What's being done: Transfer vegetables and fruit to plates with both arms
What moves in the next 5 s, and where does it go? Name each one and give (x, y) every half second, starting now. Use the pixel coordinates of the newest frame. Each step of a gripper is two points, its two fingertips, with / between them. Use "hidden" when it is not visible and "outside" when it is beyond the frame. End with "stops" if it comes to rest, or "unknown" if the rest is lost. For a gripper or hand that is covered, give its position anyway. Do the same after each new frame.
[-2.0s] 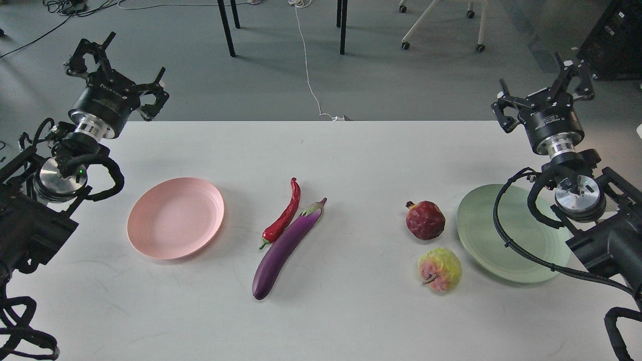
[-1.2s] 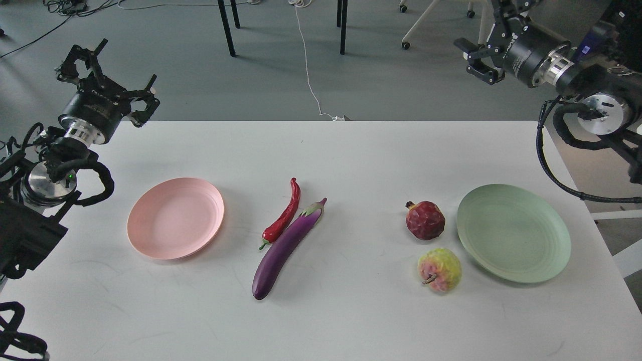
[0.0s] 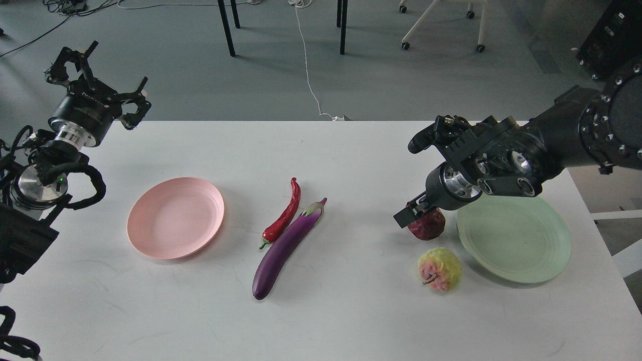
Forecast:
dark red pomegranate: (425, 220) (426, 218) (437, 186) (509, 202) (528, 213) (528, 214) hidden hidden hidden (526, 213) (524, 211)
yellow-pink peach: (439, 270) (439, 270) (439, 270) (439, 270) (439, 270) (439, 270) (440, 270) (443, 266) (446, 251) (484, 217) (493, 229)
robot's left gripper: (97, 45)/(144, 76) (104, 52)/(150, 83) (101, 49)/(147, 80) (100, 47)/(147, 79) (101, 46)/(147, 77) (104, 51)/(150, 82) (94, 54)/(140, 85) (93, 56)/(139, 87) (83, 53)/(130, 85) (80, 52)/(127, 84) (70, 33)/(120, 66)
robot's right gripper: (399, 220)/(429, 199) (422, 227)/(439, 214) (436, 192)/(450, 185) (508, 212)/(529, 203) (511, 215)/(548, 201) (424, 227)/(457, 208) (432, 262)/(463, 241) (429, 275)/(454, 258) (433, 258)/(447, 247) (476, 229)/(496, 214) (489, 248)/(521, 232)

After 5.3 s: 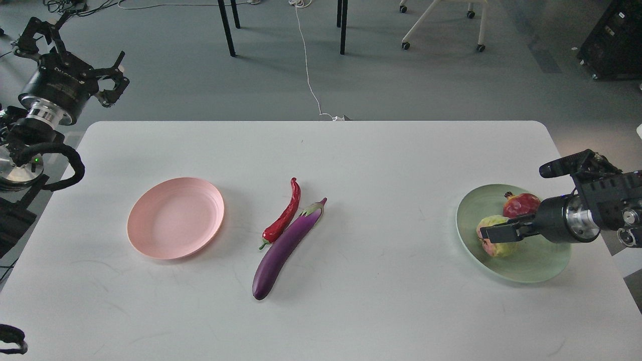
red chili pepper: (284, 216) (284, 216) (284, 216) (284, 216) (284, 216) (284, 216) (286, 214) (288, 205) (241, 195) (182, 202) (164, 210)
robot's left gripper: (69, 16)/(121, 51) (89, 8)/(135, 48) (193, 25)/(196, 67) (281, 154)/(251, 145) (303, 221)/(286, 205) (288, 217)/(275, 206) (287, 227)/(277, 217) (281, 222)/(279, 220) (244, 184)/(241, 182) (184, 217)/(171, 210) (212, 192)/(188, 181)
robot's right gripper: (483, 236)/(517, 224) (467, 119)/(499, 124) (469, 39)/(477, 71) (532, 45)/(497, 83) (574, 74)/(524, 103) (570, 70)/(520, 99) (572, 70)/(521, 99) (571, 70)/(521, 99) (581, 64)/(530, 94) stops

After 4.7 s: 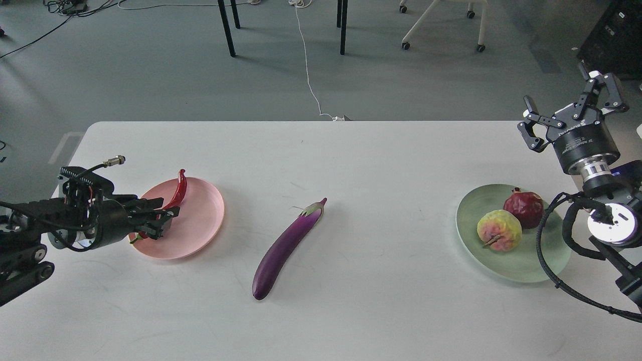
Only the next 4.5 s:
purple eggplant: (286, 248) (286, 248) (286, 248) (286, 248) (263, 230) (217, 217) (194, 208) (184, 205) stops
robot's left gripper: (179, 219)/(156, 208) (251, 189)/(230, 176) (314, 246)/(296, 222) (293, 248)/(287, 239) (267, 227)/(263, 224) (213, 214)/(208, 210) (208, 213)/(186, 197) (213, 185)/(184, 176) (182, 65)/(182, 102) (131, 27)/(174, 62)
robot's right gripper: (579, 64)/(529, 95) (576, 67)/(526, 97) (580, 67)/(529, 98) (581, 67)/(530, 97) (581, 64)/(530, 95) (570, 63)/(521, 94) (571, 64)/(522, 95) (580, 58)/(529, 89) (624, 20)/(563, 51) (592, 50)/(540, 77)

